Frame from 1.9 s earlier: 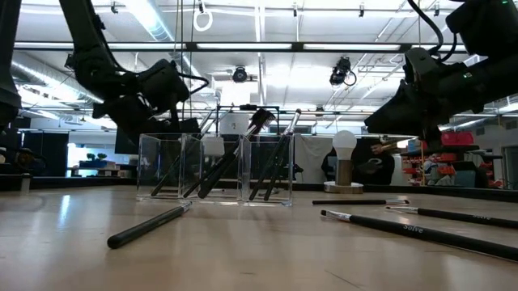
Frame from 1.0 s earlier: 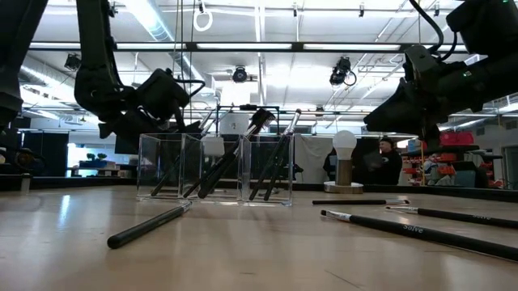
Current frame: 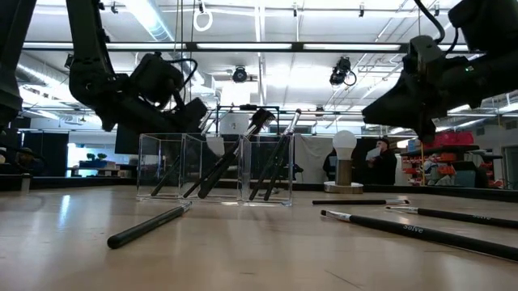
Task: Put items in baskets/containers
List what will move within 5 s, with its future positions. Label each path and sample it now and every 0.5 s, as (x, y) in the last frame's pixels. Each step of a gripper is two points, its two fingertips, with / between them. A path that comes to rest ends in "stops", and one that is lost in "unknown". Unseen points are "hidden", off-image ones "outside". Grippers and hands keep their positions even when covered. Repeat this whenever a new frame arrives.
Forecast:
slim black makeup brush: (183, 170) (240, 100) (261, 52) (257, 46) (258, 41) (258, 44) (257, 44) (257, 44) (269, 63) (272, 67) (275, 69)
robot's left gripper: (226, 168)/(226, 168) (263, 89)/(264, 89) (286, 39)/(286, 38) (287, 28)/(286, 27) (287, 27)/(286, 25) (287, 29)/(286, 27) (287, 29)/(287, 27) (287, 28)/(286, 26) (290, 42)/(287, 34) (297, 38)/(297, 37) (295, 46)/(295, 46)
robot's right gripper: (361, 112)/(363, 119) (343, 88)/(343, 94) (296, 65)/(298, 73) (302, 16)/(301, 25) (298, 7)/(298, 10) (296, 18)/(296, 22) (296, 21)/(297, 27) (296, 20)/(296, 21) (299, 31)/(299, 31) stops

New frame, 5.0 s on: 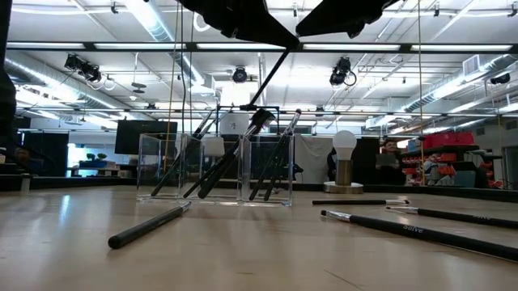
slim black makeup brush: (275, 69) (246, 41) (198, 37) (182, 84) (173, 116) (173, 135) (174, 148) (175, 154) stops
robot's left gripper: (295, 45)/(295, 45) (273, 14)/(273, 14) (213, 2)/(213, 1) (194, 59)/(195, 58) (190, 93)/(191, 92) (192, 114)/(193, 112) (196, 116)/(200, 110) (216, 57)/(218, 50) (208, 57)/(209, 48) (213, 63)/(214, 56) (226, 55)/(226, 47)
robot's right gripper: (299, 29)/(299, 29) outside (332, 25)/(330, 37) (337, 20)/(336, 32) (337, 17)/(336, 30) (337, 18)/(336, 31) (337, 21)/(335, 34) (342, 66)/(341, 77) (411, 130)/(405, 138) (451, 205)/(439, 203) (438, 219)/(438, 216)

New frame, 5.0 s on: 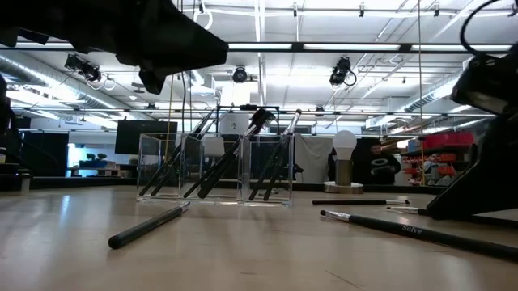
fine-tipped black makeup brush: (460, 217) (462, 217) (456, 214) (457, 206) (461, 172) hidden hidden hidden hidden hidden hidden
robot's left gripper: (226, 56)/(226, 48) (260, 39)/(262, 28) (268, 30)/(270, 18) (256, 14)/(257, 0) (255, 14)/outside outside outside outside outside outside outside
robot's right gripper: (437, 219)/(436, 216) (434, 219)/(433, 216) (441, 230)/(441, 229) (451, 219)/(450, 219) (436, 152)/(436, 152) outside outside outside outside outside outside

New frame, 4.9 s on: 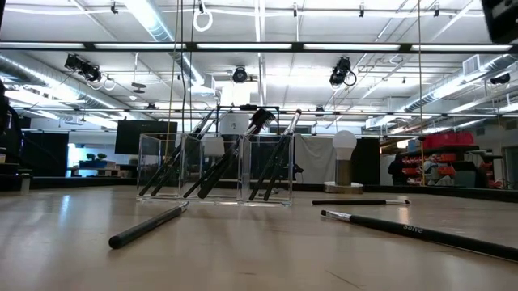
fine-tipped black makeup brush: hidden (281, 32) (262, 56) (247, 94) (233, 131) (230, 148) (230, 158) stops
black eyeshadow brush: (151, 224) (151, 224) (151, 224) (151, 224) (151, 224) (151, 224) (151, 224) (151, 224) (151, 224) (148, 223) (133, 220)
robot's left gripper: outside outside (273, 18)/(274, 17) (257, 54)/(258, 54) (250, 96)/(251, 96) (242, 111)/(248, 108) (247, 43)/(254, 29) outside (121, 161)/(122, 135) (166, 197)/(191, 187) (158, 226)/(174, 228)
robot's right gripper: outside (497, 4)/(452, 49) (461, 39)/(430, 74) (461, 38)/(430, 74) (461, 38)/(430, 74) (456, 40)/(427, 75) (449, 42)/(422, 76) (444, 45)/(419, 78) stops

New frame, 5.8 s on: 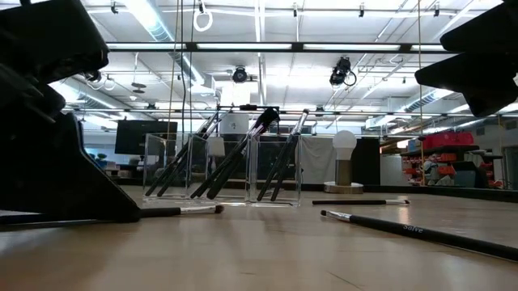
black eyeshadow brush: (110, 215) (114, 215) (118, 214) (127, 168) (240, 75) (277, 38) (277, 31) (323, 48) (334, 76) (296, 108) (287, 135)
robot's left gripper: (125, 219)/(127, 227) (177, 215)/(184, 221) (174, 242)/(175, 243) (185, 171)/(185, 171) (324, 66)/(326, 64) (372, 19)/(375, 14) (372, 18)/(375, 11) (350, 14)/outside (215, 23)/outside (196, 20)/outside (198, 21)/outside
robot's right gripper: (441, 47)/(417, 79) (442, 49)/(417, 80) (441, 49)/(417, 80) (441, 49)/(417, 80) (475, 37)/(420, 62) (416, 21)/(377, 8) (396, 25)/(388, 21) (412, 24)/(411, 24) (364, 36)/(364, 36) (321, 64)/(321, 64) (321, 99)/(320, 98)

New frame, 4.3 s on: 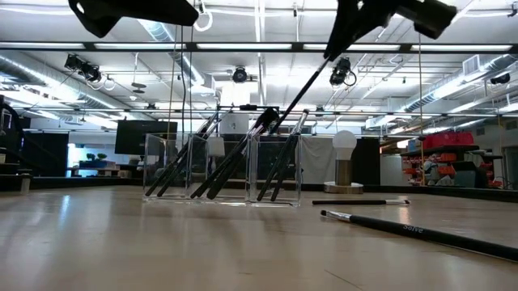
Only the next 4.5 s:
black eyeshadow brush: (299, 96) (290, 125) (284, 149) (280, 156) stops
round-tipped black makeup brush: (423, 234) (423, 234) (423, 234) (423, 234) (423, 234) (423, 234) (423, 234) (429, 231) (441, 222) (447, 220)
robot's left gripper: (196, 18)/outside (197, 21)/outside (198, 21)/outside (198, 21)/outside (199, 21)/outside (209, 24)/outside (215, 29)/(222, 6) stops
robot's right gripper: (332, 59)/(332, 59) (319, 90)/(319, 89) (321, 100)/(313, 96) (292, 78)/(288, 68) (351, 42)/(350, 43) outside/(510, 39) (372, 148)/(361, 151) (353, 220)/(347, 207) (385, 231)/(377, 215) (436, 251)/(426, 236)

